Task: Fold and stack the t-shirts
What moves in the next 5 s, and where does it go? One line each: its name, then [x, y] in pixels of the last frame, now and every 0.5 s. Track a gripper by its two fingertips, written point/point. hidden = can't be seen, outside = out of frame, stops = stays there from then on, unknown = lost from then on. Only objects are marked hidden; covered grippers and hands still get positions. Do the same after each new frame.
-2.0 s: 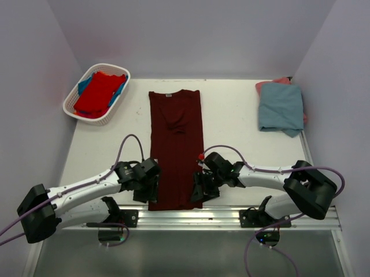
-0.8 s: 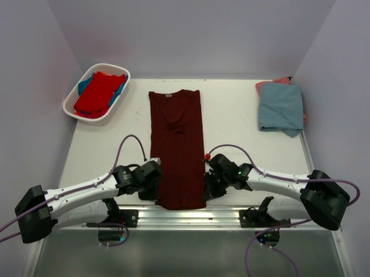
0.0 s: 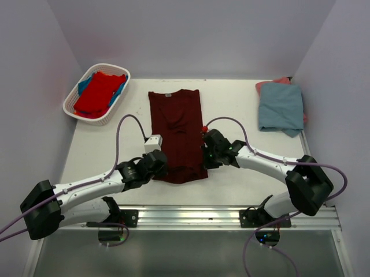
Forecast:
dark red t-shirt: [177, 136] [178, 129] [178, 127] stops
robot's left gripper: [164, 165]/[164, 165] [159, 148]/[159, 148] [160, 136]/[160, 136] [145, 126]/[164, 123] [169, 140]/[174, 140] [186, 143]/[186, 143] [187, 150]/[187, 150] [187, 150]/[187, 150] [185, 151]/[185, 151] [173, 131]/[176, 131] [149, 169]/[158, 169]
robot's right gripper: [203, 167]/[203, 167] [201, 139]/[201, 139] [201, 130]/[201, 130] [197, 124]/[209, 124] [199, 129]/[199, 129] [192, 134]/[192, 134] [187, 137]/[187, 137] [183, 134]/[183, 134] [188, 115]/[188, 115] [202, 117]/[208, 117] [203, 156]/[213, 155]

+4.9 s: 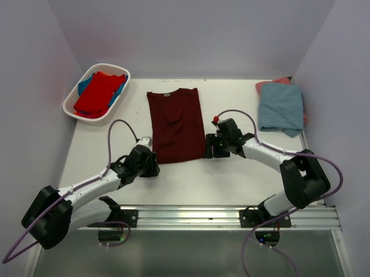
dark red t-shirt: [177, 126] [177, 126] [177, 126] [176, 125] [178, 132] [183, 142] [185, 143] [186, 132] [187, 121] [185, 117] [186, 116]
robot's left gripper: [150, 169]/[159, 169] [150, 165]/[160, 164] [152, 160]/[161, 158] [153, 159]/[160, 157] [156, 162]/[156, 162] [159, 170]/[159, 170] [157, 158]/[157, 158] [163, 125]/[163, 125] [165, 115]/[165, 115] [150, 101]/[165, 96] [189, 107]/[189, 107]
robot's right gripper: [204, 156]/[214, 156] [201, 157]/[210, 156] [201, 156]/[209, 156] [199, 150]/[204, 150] [204, 155]/[204, 155] [197, 176]/[197, 176] [207, 153]/[207, 153] [216, 131]/[216, 131] [213, 118]/[213, 118] [207, 103]/[224, 107] [201, 104]/[201, 104]

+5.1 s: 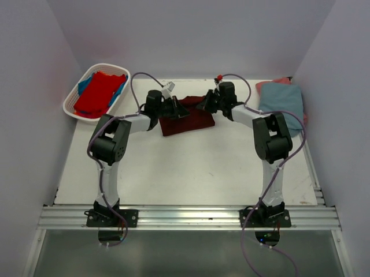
dark red t-shirt: [186, 116] [190, 126] [199, 148] [201, 156] [201, 156] [200, 155] [199, 151] [195, 147] [186, 142] [193, 140] [221, 110]
robot's left gripper: [189, 113]/[189, 113] [187, 126]/[187, 126] [192, 158]/[192, 158] [209, 143]/[209, 143] [220, 147]/[220, 147] [212, 139]/[212, 139] [211, 135]/[211, 135] [207, 132]/[207, 132] [206, 133]/[206, 133] [195, 127]/[196, 126] [166, 102]/[175, 101]
robot's right gripper: [197, 108]/[197, 108] [197, 123]/[197, 123] [208, 151]/[208, 151] [211, 143]/[211, 143] [240, 135]/[240, 135] [234, 149]/[234, 149] [225, 153]/[235, 158] [213, 138]/[221, 142] [200, 149]/[201, 149] [203, 148]/[204, 149] [229, 101]/[229, 102]

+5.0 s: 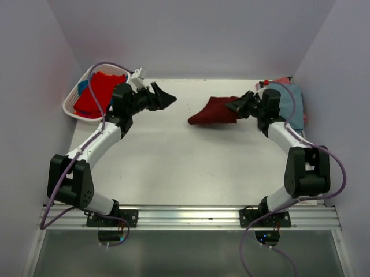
dark red t-shirt: [219, 111] [255, 82] [278, 68] [287, 71] [292, 47] [275, 90] [273, 97] [279, 84] [280, 80] [277, 93] [277, 102]
robot's left gripper: [166, 98]/[175, 98] [163, 131]/[172, 129] [163, 134]/[171, 134] [163, 134]/[171, 134] [164, 134]/[172, 134] [165, 141]/[172, 140] [165, 142]/[173, 141] [167, 138]/[175, 137] [170, 133]/[177, 132] [173, 139]/[180, 138] [172, 141]/[179, 140]
robot's right gripper: [226, 105]/[227, 106] [269, 65]/[270, 66] [287, 54]/[288, 55] [301, 48]/[302, 49] [300, 23]/[300, 24] [277, 90]/[278, 91] [274, 83]/[274, 84] [279, 69]/[279, 70] [289, 60]/[289, 60] [277, 102]/[278, 103] [279, 102]/[284, 113]

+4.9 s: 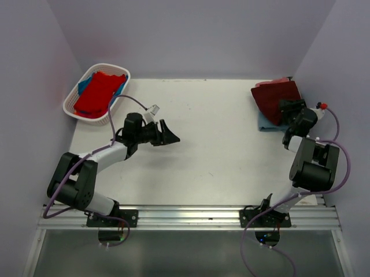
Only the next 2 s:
robot's left gripper: [172, 140]/[179, 139] [171, 139]/[179, 139] [171, 143]/[178, 142] [170, 143]/[177, 143] [146, 125]/[162, 127]
robot's right gripper: [281, 100]/[284, 108] [280, 108]/[288, 118] [276, 125]/[276, 125] [276, 127]/[276, 127] [235, 123]/[252, 125]

